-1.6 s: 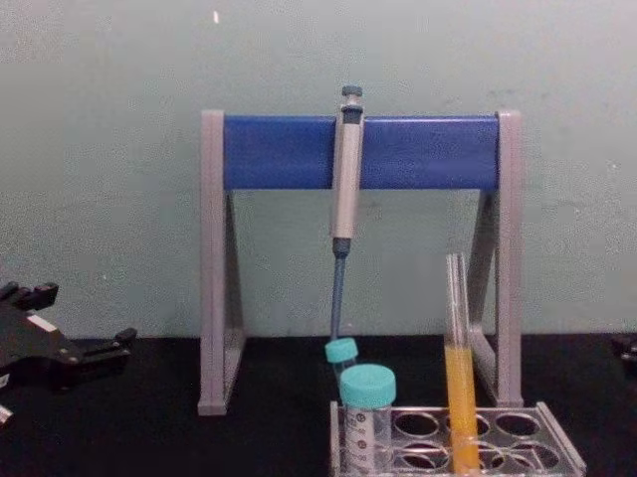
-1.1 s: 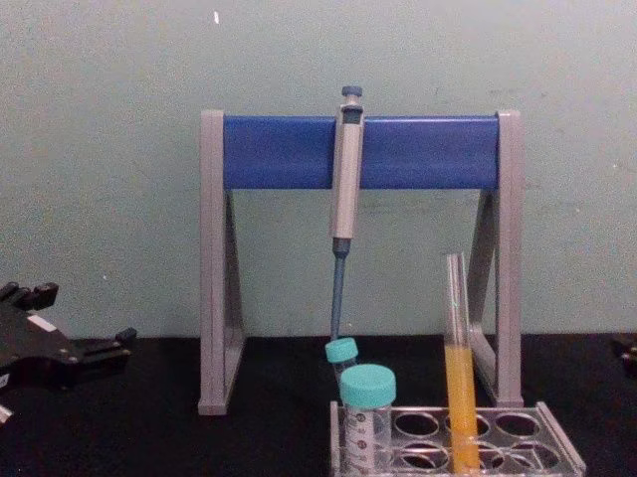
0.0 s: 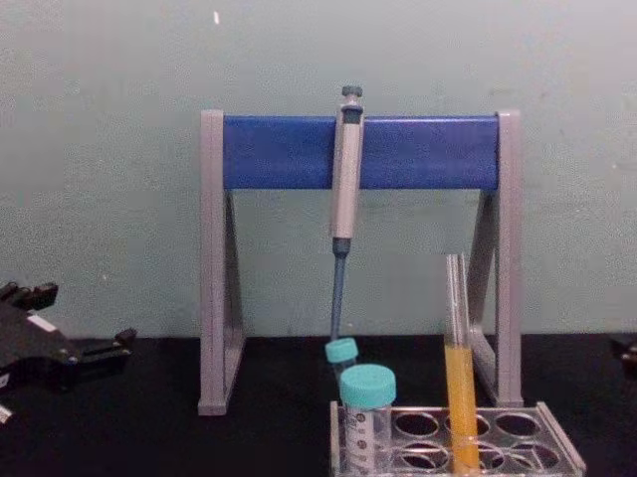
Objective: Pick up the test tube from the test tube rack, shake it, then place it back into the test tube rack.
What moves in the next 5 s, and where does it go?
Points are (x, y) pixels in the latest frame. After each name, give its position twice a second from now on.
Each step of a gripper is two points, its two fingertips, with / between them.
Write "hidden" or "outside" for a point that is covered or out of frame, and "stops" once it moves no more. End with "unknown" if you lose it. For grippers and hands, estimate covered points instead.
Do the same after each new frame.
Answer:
robot's right gripper: (621, 342)/outside (621, 342)/outside (623, 342)/outside (596, 339)/outside (519, 353)/(582, 323) (452, 372)/(512, 339) (413, 360)/(475, 337) (404, 358)/(466, 334) (404, 358)/(466, 334) (414, 352)/(455, 337) (430, 347)/(445, 341)

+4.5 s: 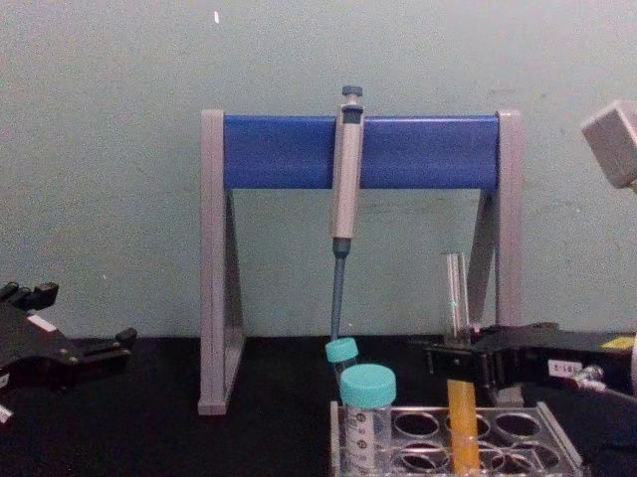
glass test tube with orange liquid: (460, 375) (466, 374) (468, 374) (462, 369) (475, 335) (462, 266) (439, 225) (501, 234) (486, 268) (442, 234) (478, 224)
robot's right gripper: (414, 352)/(455, 337) (430, 347)/(445, 341) (430, 347)/(445, 341) (423, 341)/(438, 334) (434, 307)/(450, 300) (428, 242)/(444, 235) (400, 199)/(416, 193) (459, 205)/(475, 198) (444, 238)/(459, 230) (398, 204)/(414, 198) (443, 196)/(459, 191)

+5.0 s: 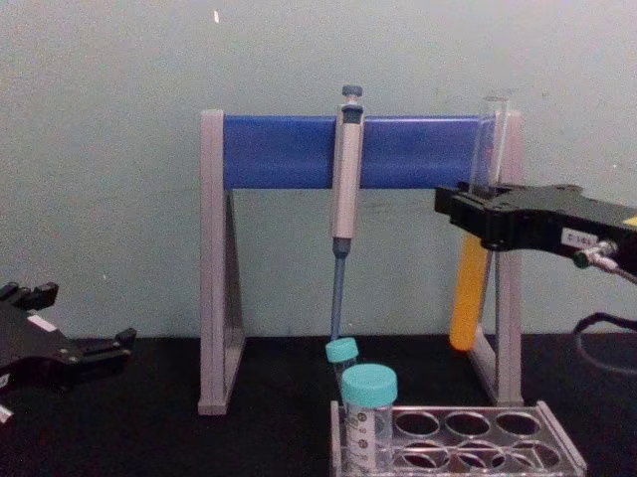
glass test tube with orange liquid: (478, 224) (521, 255) (450, 259) (466, 249) (481, 239) (497, 229) (487, 261) (441, 250) (459, 226) (467, 221) (464, 220)
robot's right gripper: (443, 196)/(459, 191) (479, 227)/(496, 220) (409, 231)/(425, 224) (399, 205)/(415, 198) (425, 203)/(441, 197) (460, 202)/(476, 196) (476, 239)/(492, 232) (387, 213)/(404, 207) (420, 195)/(437, 190) (433, 195)/(449, 190) (428, 192)/(445, 187)

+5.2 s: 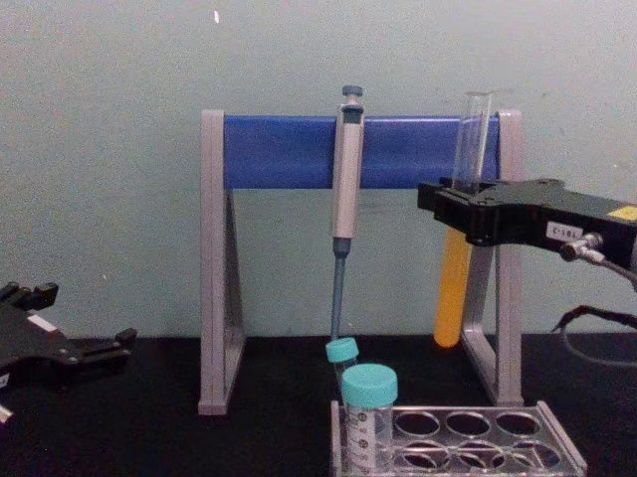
glass test tube with orange liquid: (462, 220) (459, 220) (467, 247) (476, 274) (474, 293) (473, 316) (473, 342) (472, 361) (471, 368) (471, 376) (467, 378)
robot's right gripper: (426, 192)/(442, 187) (423, 192)/(440, 187) (426, 198)/(442, 192) (438, 246)/(454, 239) (435, 263)/(451, 256) (434, 282)/(450, 274) (434, 312)/(451, 304) (434, 333)/(450, 325) (434, 346)/(451, 339) (434, 355)/(450, 347) (433, 357)/(450, 348)

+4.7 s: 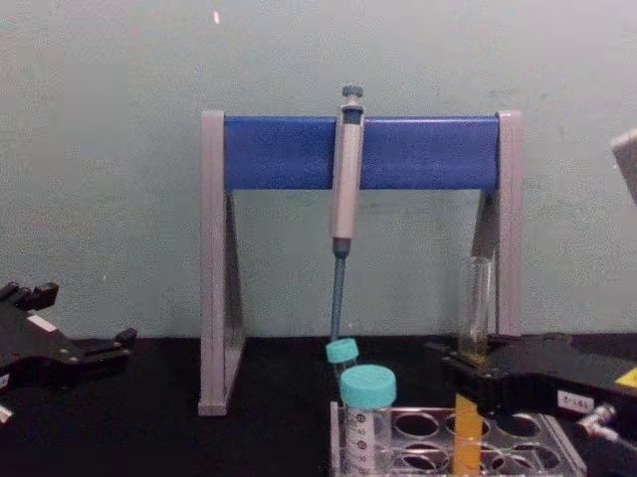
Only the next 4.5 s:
glass test tube with orange liquid: (471, 379) (464, 377) (458, 376) stops
robot's right gripper: (433, 355)/(450, 347) (425, 360)/(454, 345) (408, 368)/(469, 337) (413, 367)/(480, 332) (519, 352)/(597, 319) (597, 391)/outside (576, 439)/outside stops

